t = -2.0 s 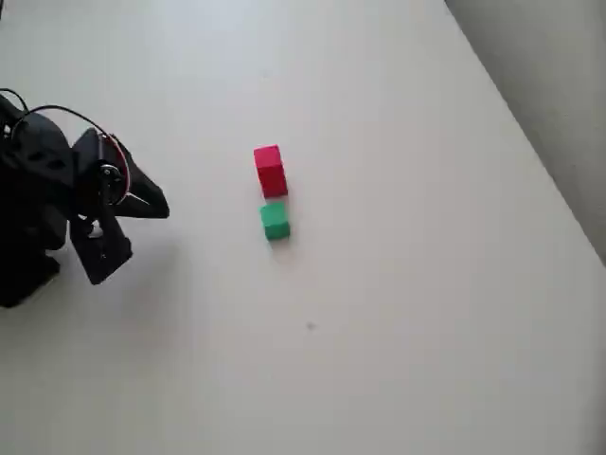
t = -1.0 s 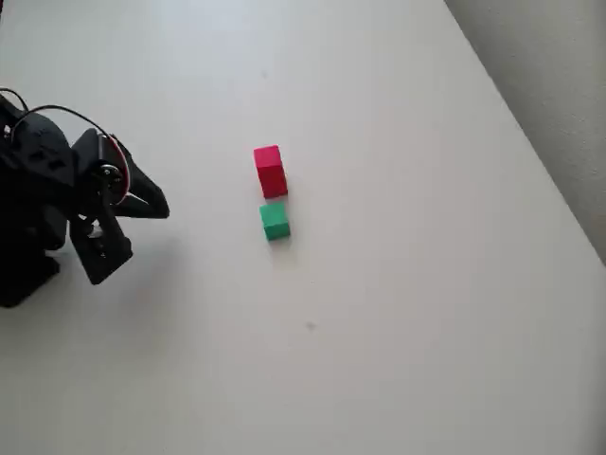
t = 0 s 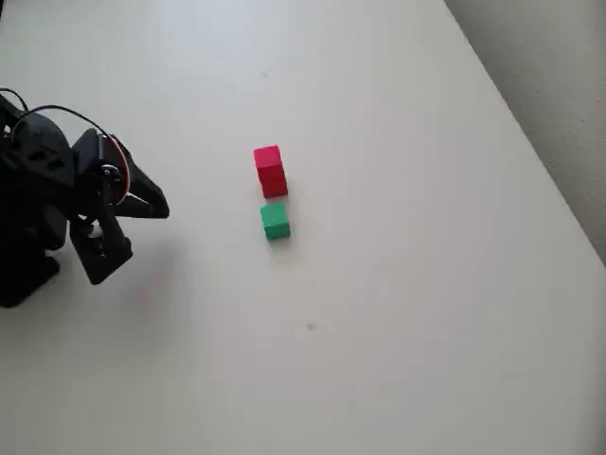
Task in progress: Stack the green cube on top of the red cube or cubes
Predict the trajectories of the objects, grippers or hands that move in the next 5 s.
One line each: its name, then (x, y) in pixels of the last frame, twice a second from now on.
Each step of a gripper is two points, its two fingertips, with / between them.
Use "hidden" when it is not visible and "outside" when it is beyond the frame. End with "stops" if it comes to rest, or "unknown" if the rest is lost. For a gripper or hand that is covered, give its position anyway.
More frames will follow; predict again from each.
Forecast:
green cube: (275, 221) (275, 221) (275, 221) (275, 221) (270, 221) (265, 209) (259, 160) (260, 136) (264, 140) stops
black robot gripper: (167, 216)/(169, 212) (195, 216)/(209, 207) (223, 215)/(250, 202) (252, 215)/(291, 197) (256, 227)/(287, 219) (255, 222)/(283, 217) (250, 170)/(277, 160) (250, 144)/(277, 135) (253, 148)/(280, 139) (256, 151)/(282, 142) (256, 151)/(289, 138)

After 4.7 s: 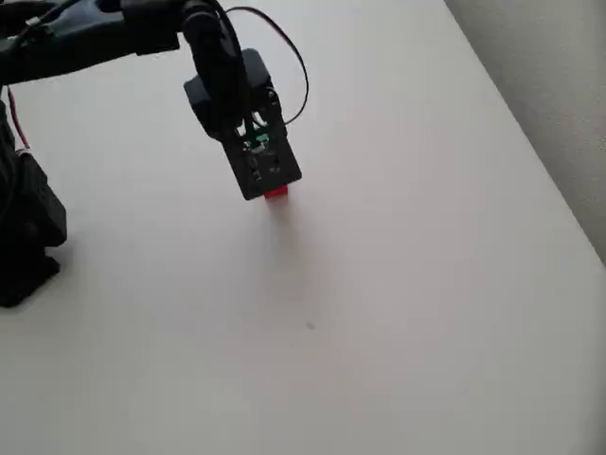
black robot gripper: (258, 153)/(283, 143) (255, 149)/(293, 134) (252, 146)/(302, 125) (246, 138)/(308, 111) (189, 96)/(225, 54) (129, 61)/(139, 0) (120, 103)/(145, 21) (131, 145)/(144, 118) (146, 188)/(153, 174) (159, 226)/(161, 222) (159, 233)/(161, 229)

